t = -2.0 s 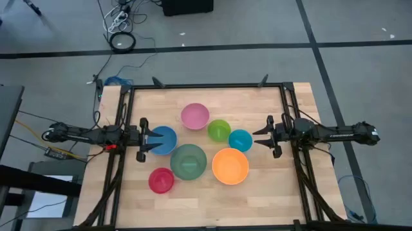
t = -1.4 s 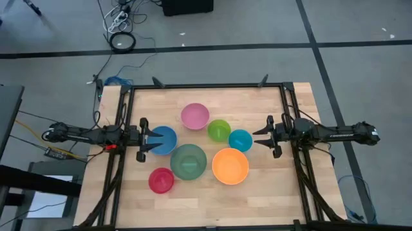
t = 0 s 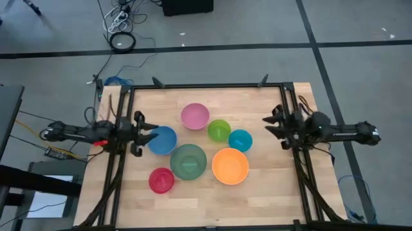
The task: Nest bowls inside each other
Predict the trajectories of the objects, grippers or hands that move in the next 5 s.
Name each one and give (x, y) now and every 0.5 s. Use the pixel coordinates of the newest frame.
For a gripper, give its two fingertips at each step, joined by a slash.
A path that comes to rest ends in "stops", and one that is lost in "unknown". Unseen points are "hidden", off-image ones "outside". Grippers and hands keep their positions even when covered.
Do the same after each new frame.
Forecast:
orange bowl: (230, 166) (230, 166) (230, 166) (230, 166) (230, 166) (230, 166) (230, 166) (230, 166) (230, 167) (226, 169) (212, 160)
robot's left gripper: (159, 127)/(159, 134) (165, 115)/(167, 122) (165, 117)/(168, 123) (171, 124)/(173, 130) (172, 126)/(174, 133) (165, 130)/(167, 134) (165, 129)/(167, 134) (165, 128)/(167, 133) (166, 128)/(168, 133) (166, 127)/(168, 132) (168, 124)/(170, 129)
robot's right gripper: (263, 127)/(261, 121) (234, 126)/(235, 120) (220, 144)/(218, 139) (212, 139)/(211, 134) (209, 128)/(209, 122) (221, 139)/(223, 136) (241, 163)/(245, 158) (245, 159)/(250, 155) (242, 167)/(247, 163) (241, 168)/(241, 168) (216, 146)/(216, 146)

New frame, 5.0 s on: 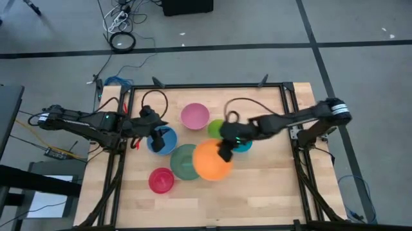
orange bowl: (212, 160) (202, 160) (192, 160) stops
blue bowl: (162, 141) (162, 141) (162, 141) (162, 141) (162, 141) (162, 141) (163, 141) (164, 141) (169, 135) (182, 146) (190, 157)
robot's left gripper: (168, 124)/(170, 129) (169, 122)/(171, 128) (169, 122)/(171, 128) (158, 116)/(162, 121) (145, 122)/(150, 124) (147, 128)/(151, 131) (153, 128)/(157, 131) (154, 129)/(158, 132) (161, 125)/(162, 125) (177, 132)/(177, 132) (183, 142)/(185, 145)
robot's right gripper: (216, 146)/(216, 146) (194, 146)/(194, 146) (195, 146)/(196, 145) (203, 141)/(206, 135) (214, 126)/(218, 120) (214, 129)/(218, 123) stops

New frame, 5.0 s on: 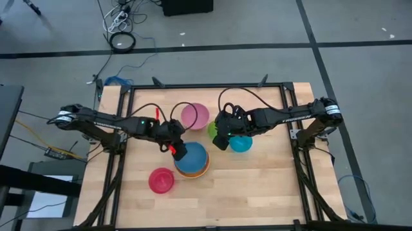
pink bowl: (195, 116) (195, 116) (195, 116) (195, 116) (195, 116) (195, 116) (194, 118) (195, 118) (196, 116) (193, 124) (190, 134)
robot's left gripper: (183, 142)/(185, 145) (186, 133)/(188, 138) (169, 119)/(172, 125) (166, 117)/(170, 123) (164, 113)/(168, 119) (164, 111)/(168, 117) (163, 111)/(167, 117) (163, 110)/(167, 116) (163, 110)/(167, 116) (163, 110)/(167, 115) (153, 110)/(157, 116)
robot's right gripper: (217, 129)/(221, 123) (213, 117)/(217, 112) (189, 132)/(191, 126) (187, 132)/(189, 126) (189, 127)/(192, 120) (195, 129)/(197, 121) (192, 128)/(194, 121) (193, 133)/(194, 125) (197, 132)/(199, 125) (196, 124)/(196, 124) (187, 137)/(187, 137)

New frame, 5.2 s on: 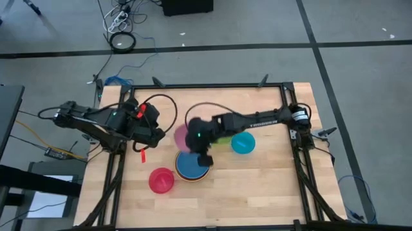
orange bowl: (192, 164) (192, 164) (192, 164) (190, 160) (188, 157) (187, 154) stops
blue bowl: (192, 162) (192, 162) (191, 162) (189, 159) (188, 156) (186, 153) hidden hidden hidden hidden hidden
pink bowl: (189, 137) (192, 162) (191, 164) (189, 160) (187, 156) (185, 152) stops
robot's left gripper: (153, 111)/(157, 117) (153, 115)/(157, 120) (153, 120)/(157, 125) (153, 121)/(157, 126) (153, 121)/(157, 126) (153, 121)/(157, 126) (153, 121)/(157, 126) (151, 132)/(155, 138) (147, 162)/(151, 167) (150, 165)/(154, 169) (155, 169)/(158, 174)
robot's right gripper: (191, 153)/(191, 153) (193, 170)/(193, 166) (193, 171)/(192, 165) (194, 173)/(194, 168) (198, 177)/(198, 172) (194, 171)/(194, 167) (191, 169)/(191, 165) (197, 160)/(197, 156) (221, 133)/(223, 128) stops

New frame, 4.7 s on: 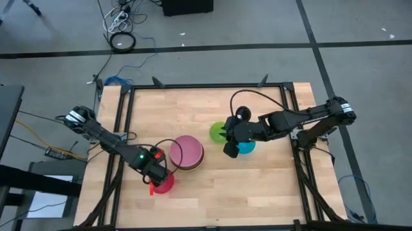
red bowl: (161, 180) (161, 180) (161, 183) (161, 180) (166, 171) (174, 162) (183, 153) stops
lime green bowl: (220, 133) (220, 133) (220, 133) (220, 133) (220, 133) (220, 133) (220, 133) (220, 132) (219, 132) (221, 129) (204, 133)
robot's left gripper: (151, 166)/(154, 170) (156, 168)/(159, 172) (157, 173)/(158, 176) (153, 173)/(153, 173) (171, 144)/(171, 144) (180, 136)/(180, 137) (183, 136)/(186, 142) (185, 133)/(188, 140) (182, 129)/(185, 136) (181, 126)/(185, 134) (183, 121)/(187, 129)
robot's right gripper: (220, 134)/(222, 130) (220, 134)/(222, 129) (220, 133)/(222, 129) (220, 133)/(222, 128) (220, 131)/(222, 127) (222, 132)/(224, 127) (225, 134)/(227, 130) (220, 138)/(222, 133) (215, 147)/(217, 140) (217, 145)/(218, 144) (201, 146)/(201, 146)

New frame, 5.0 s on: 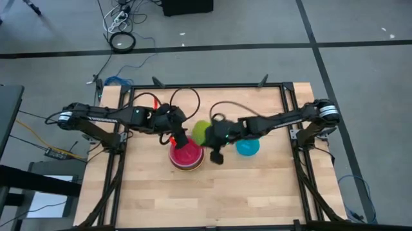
lime green bowl: (204, 133) (188, 150) stops
turquoise bowl: (247, 144) (247, 144) (247, 144) (247, 144) (247, 144) (247, 144) (247, 144) (247, 144) (247, 144) (240, 140) (214, 136)
robot's left gripper: (183, 121)/(187, 129) (186, 116)/(190, 125) (174, 119)/(178, 127) (173, 118)/(178, 126) (173, 118)/(178, 126) (162, 123)/(167, 131) (160, 128)/(165, 136) (159, 128)/(164, 136) (160, 126)/(165, 134) (160, 126)/(165, 134) (160, 123)/(165, 131)
robot's right gripper: (201, 146)/(201, 146) (186, 161)/(186, 158) (198, 149)/(199, 142) (187, 163)/(187, 157) (184, 155)/(184, 149) (219, 146)/(220, 140) (234, 144)/(237, 138) (244, 150)/(247, 145) (239, 156)/(242, 151) (237, 155)/(237, 154) (212, 146)/(212, 146)

